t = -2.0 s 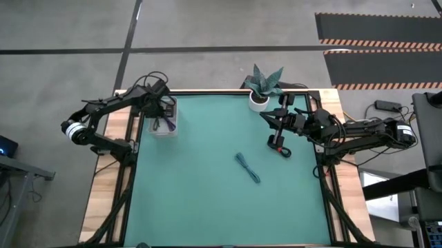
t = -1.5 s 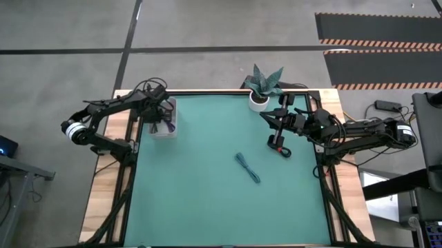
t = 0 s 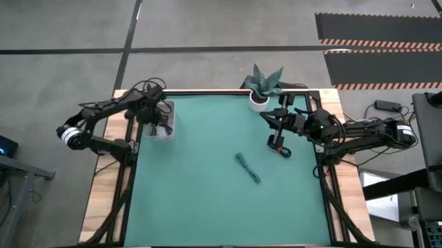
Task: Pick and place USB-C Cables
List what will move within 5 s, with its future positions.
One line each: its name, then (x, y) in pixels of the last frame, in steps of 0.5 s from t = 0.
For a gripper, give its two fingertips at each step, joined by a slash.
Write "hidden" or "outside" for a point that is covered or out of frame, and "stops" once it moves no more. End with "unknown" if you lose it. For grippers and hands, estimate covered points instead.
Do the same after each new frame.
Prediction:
robot's left gripper: (150, 123)/(155, 124) (167, 107)/(171, 108) (181, 110)/(184, 113) (181, 116)/(183, 120) stops
robot's right gripper: (261, 113)/(261, 113) (257, 113)/(257, 113) (240, 126)/(240, 126) (265, 152)/(265, 152) (274, 153)/(274, 153) (275, 150)/(275, 149) (277, 151)/(282, 144) (277, 151)/(282, 145) (275, 150)/(277, 147) (271, 148)/(272, 145) (239, 139)/(240, 136)

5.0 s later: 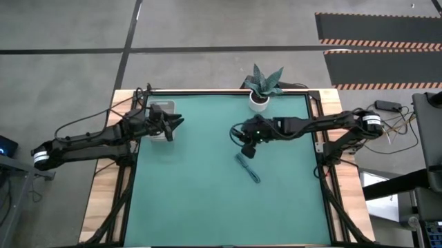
black coiled cable with red tie: hidden (220, 123) (213, 120) (210, 115) (210, 113) (210, 109) (210, 106) (210, 106) (211, 107) (211, 107) (205, 106)
robot's left gripper: (181, 115)/(183, 118) (184, 114)/(185, 117) (195, 124)/(195, 129) (206, 122)/(207, 127) (205, 116)/(209, 125) (209, 112)/(214, 118) (204, 109)/(210, 114) (206, 108)/(213, 113) (210, 109)/(214, 112) (211, 110)/(213, 112) (206, 109)/(208, 110)
robot's right gripper: (239, 139)/(240, 136) (219, 125)/(219, 121) (213, 121)/(213, 118) (210, 116)/(210, 112) (210, 114)/(210, 110) (209, 109)/(210, 105) (209, 107)/(210, 104) (209, 108)/(210, 105) (209, 109)/(210, 105) (208, 110)/(210, 103) (215, 108)/(218, 100)

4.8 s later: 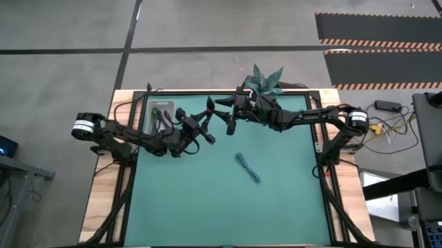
black coiled cable with red tie: (210, 107) (198, 105) hidden hidden hidden hidden hidden hidden hidden hidden hidden
robot's left gripper: (209, 110)/(211, 111) (198, 106)/(199, 107) (180, 96)/(182, 98) (158, 107)/(160, 108) (156, 119)/(158, 120) (157, 122)/(159, 123) (161, 122)/(163, 122) (163, 120)/(165, 120) (164, 119)/(166, 120) (163, 121)/(165, 121) (163, 123)/(165, 123)
robot's right gripper: (211, 109)/(214, 101) (221, 108)/(224, 100) (226, 107)/(229, 99) stops

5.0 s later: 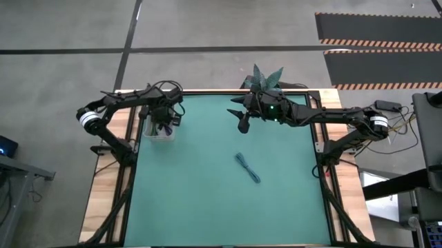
robot's left gripper: (163, 123)/(165, 123) (163, 123)/(166, 123) (164, 123)/(166, 123) (163, 122)/(168, 123) (160, 120)/(165, 121) (164, 113)/(169, 114) (185, 119)/(188, 124) (190, 136)/(191, 143) (186, 133)/(187, 140) stops
robot's right gripper: (227, 109)/(230, 101) (227, 109)/(230, 101) (227, 109)/(230, 101) (227, 109)/(230, 101) (227, 109)/(230, 101) (227, 110)/(230, 102) (226, 117)/(229, 109) (231, 141)/(234, 135) (245, 161)/(249, 156) (243, 167)/(247, 163) (245, 170)/(249, 165)

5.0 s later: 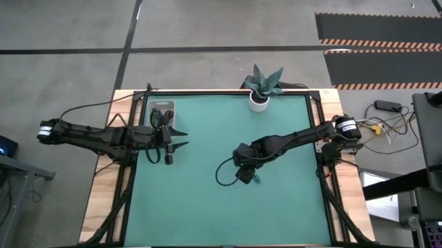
teal coiled cable: (248, 168) (248, 168) (248, 168) (248, 168) (249, 168) hidden (218, 151) (215, 144) stops
robot's left gripper: (187, 134)/(188, 140) (187, 134)/(188, 140) (187, 133)/(188, 140) (188, 133)/(189, 139) (189, 133)/(190, 139) (189, 132)/(190, 139) (190, 130)/(191, 136) (193, 133)/(194, 139) (203, 135)/(203, 144) (210, 135)/(211, 148) (218, 134)/(219, 147)
robot's right gripper: (245, 170)/(249, 165) (245, 175)/(251, 166) (246, 176)/(251, 168) (248, 173)/(249, 170) (248, 172)/(248, 172) (239, 169)/(239, 168) (226, 161)/(226, 161) (217, 145)/(217, 145) stops

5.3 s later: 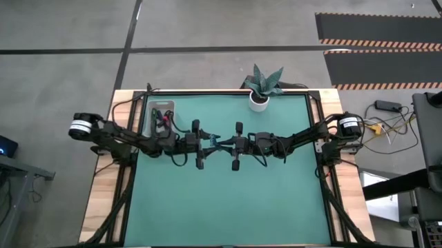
teal coiled cable: (214, 141) (214, 142) (211, 141) (202, 131) (174, 107) (166, 106) (156, 123) stops
robot's left gripper: (220, 136)/(221, 145) (220, 139)/(220, 141) (219, 139)/(219, 140) (206, 125)/(206, 126) (178, 102)/(179, 103) (167, 101)/(168, 101) (160, 105)/(161, 105) (161, 109)/(162, 110) stops
robot's right gripper: (215, 145)/(215, 145) (215, 146)/(215, 144) (215, 148)/(216, 140) (221, 140)/(223, 131) (224, 129)/(226, 120) (224, 127)/(227, 118) (225, 121)/(228, 113) stops

